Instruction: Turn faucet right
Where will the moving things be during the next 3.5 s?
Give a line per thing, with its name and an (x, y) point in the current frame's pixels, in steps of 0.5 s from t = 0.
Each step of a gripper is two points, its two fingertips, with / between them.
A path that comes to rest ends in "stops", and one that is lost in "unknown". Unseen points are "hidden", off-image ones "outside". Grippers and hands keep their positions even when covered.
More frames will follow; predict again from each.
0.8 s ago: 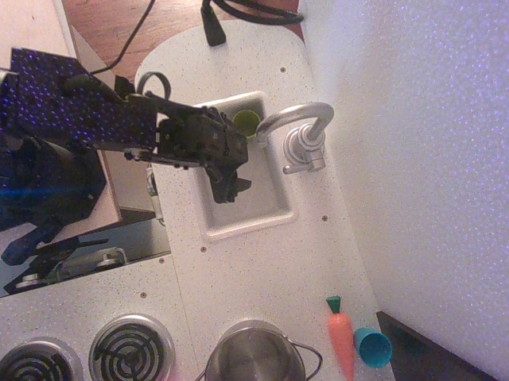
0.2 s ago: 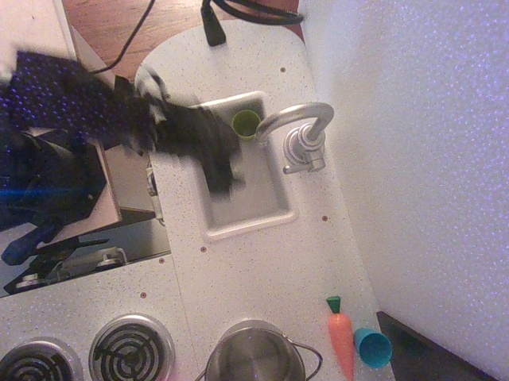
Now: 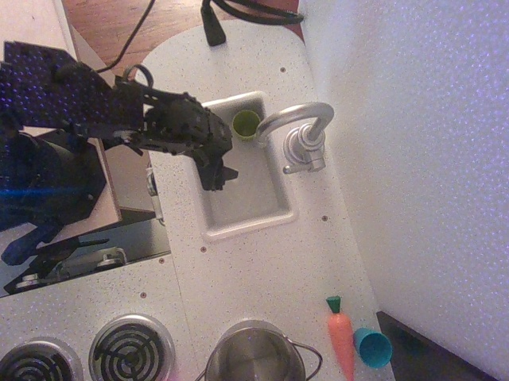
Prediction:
silver faucet: (301, 135) (301, 135) (302, 136) (306, 138) (310, 142) (317, 147) stops
black robot gripper: (238, 174)/(231, 135) (240, 174)/(228, 134) (270, 180)/(255, 135) (287, 196)/(276, 149) (295, 215)/(290, 165) (288, 229)/(286, 186) (282, 226)/(279, 184) (282, 223)/(278, 180)

